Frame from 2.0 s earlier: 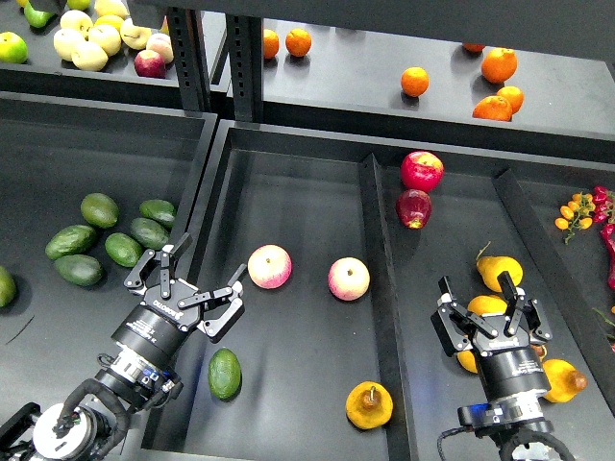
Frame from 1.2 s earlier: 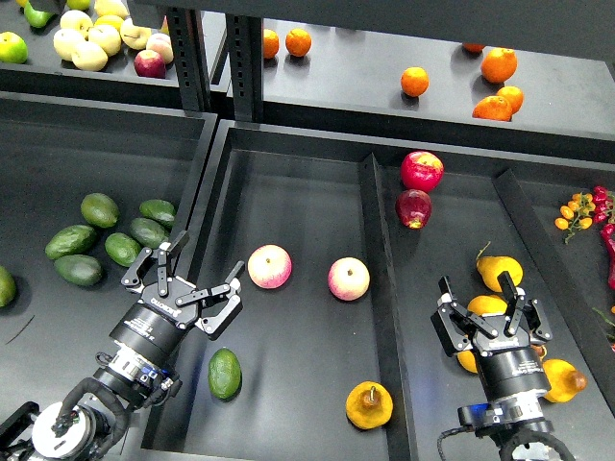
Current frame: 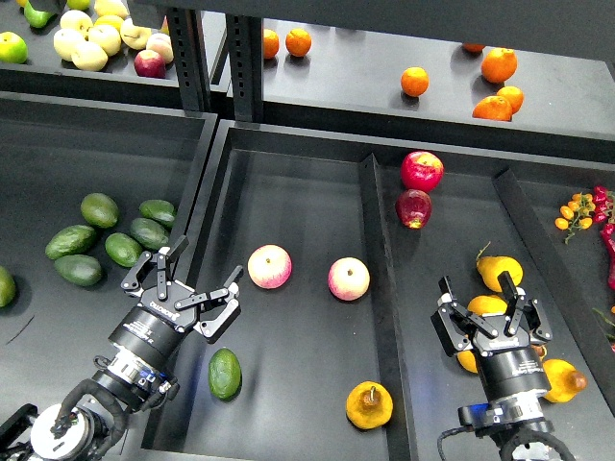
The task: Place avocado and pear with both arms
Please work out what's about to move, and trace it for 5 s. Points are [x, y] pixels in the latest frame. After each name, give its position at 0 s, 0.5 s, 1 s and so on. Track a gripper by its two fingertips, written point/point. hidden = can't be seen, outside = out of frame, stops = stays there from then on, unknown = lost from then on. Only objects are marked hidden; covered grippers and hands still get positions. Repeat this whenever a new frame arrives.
robot's left gripper: [195, 247]/[244, 276] [198, 247]/[247, 276] [197, 242]/[247, 272] [208, 241]/[256, 276] [253, 224]/[262, 286] [302, 266]/[263, 307] [299, 345]/[245, 348] [274, 343]/[223, 330] [236, 345]/[186, 336] [223, 353]/[173, 348] [225, 357]/[175, 354]
robot's right gripper: [495, 282]/[443, 284] [495, 282]/[442, 284] [492, 282]/[440, 285] [493, 272]/[440, 275] [503, 226]/[451, 228] [522, 194]/[470, 193] [527, 160]/[476, 157] [525, 156]/[473, 154] stops

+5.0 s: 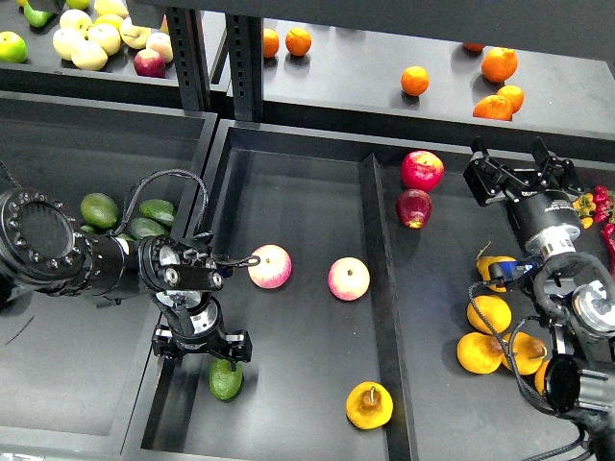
green avocado: [226, 376] [219, 373] [220, 376] [249, 345] [235, 311] [156, 270] [112, 263] [112, 277] [119, 286] [118, 285] [105, 293]
robot's left gripper: [225, 357]/[175, 354] [231, 364]/[187, 364] [221, 364]/[202, 364] [230, 360]/[221, 361] [235, 245]/[226, 248] [122, 215]/[111, 220] [103, 256]/[88, 264] [114, 262]/[90, 273] [124, 273]/[95, 288] [132, 270]/[92, 290] [154, 181]/[131, 224]
robot's right gripper: [526, 152]/[474, 150] [525, 152]/[473, 151] [525, 152]/[473, 151] [524, 153]/[472, 152] [523, 155]/[471, 154] [516, 156]/[464, 156] [513, 159]/[461, 160] [509, 160]/[457, 162] [509, 161]/[457, 163] [509, 161]/[457, 163] [507, 177]/[456, 178]

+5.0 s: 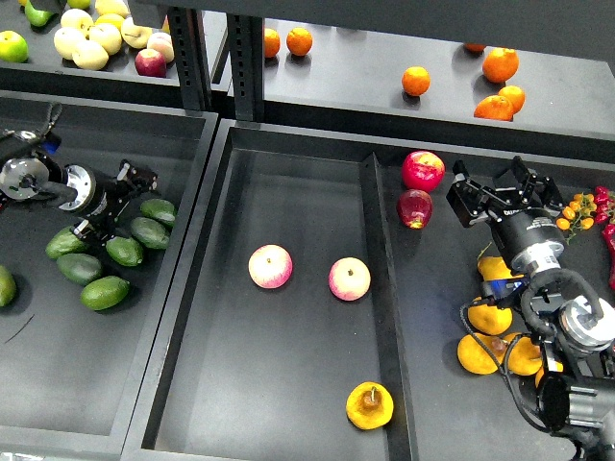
yellow pear: [369, 405] [369, 405] [369, 405] [369, 405] [369, 405] [369, 405] [369, 405] [369, 405] [369, 405] [368, 404] [373, 391]
robot's left gripper: [154, 181]/[132, 224] [203, 122]/[216, 177] [233, 167]/[270, 213] [203, 234]/[244, 272] [202, 241]/[244, 278] [207, 244]/[249, 282] [218, 252]/[258, 291] [220, 256]/[260, 296] stops
robot's right gripper: [507, 177]/[455, 178] [497, 196]/[447, 199] [493, 235]/[444, 251] [483, 271]/[443, 306] [443, 251]/[426, 305] [373, 322]/[379, 377] [373, 351]/[384, 406] [375, 377]/[389, 428] [369, 377]/[379, 421] [370, 392]/[373, 405] [358, 379]/[359, 386]

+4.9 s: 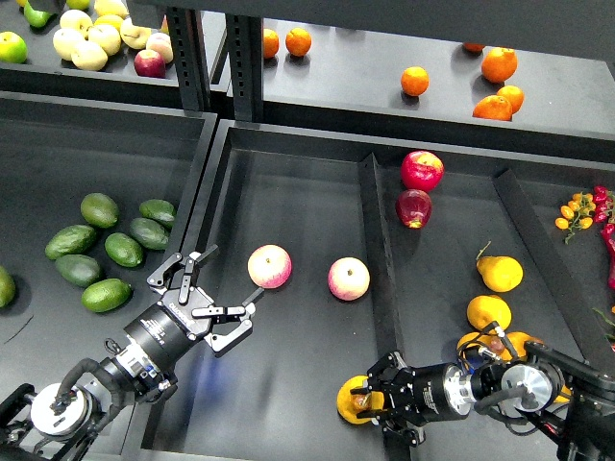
yellow pear: [360, 400] [436, 348] [482, 401] [486, 416] stops
robot's left gripper: [224, 259]/[263, 298] [224, 259]/[264, 299] [229, 263]/[268, 303] [228, 263]/[267, 303] [228, 263]/[267, 303] [229, 265]/[268, 305] [235, 273]/[273, 315] [235, 275]/[273, 317] [231, 280]/[269, 321] [222, 307]/[258, 344] [237, 245]/[278, 286]
robot's right gripper: [364, 393]/[365, 400] [419, 338]/[420, 345] [496, 401]/[497, 410] [492, 411]/[494, 422] [497, 394]/[506, 441] [524, 360]/[533, 414] [559, 253]/[541, 304] [489, 241]/[447, 270] [469, 275]/[423, 292] [446, 314]/[401, 331] [460, 273]/[410, 286]

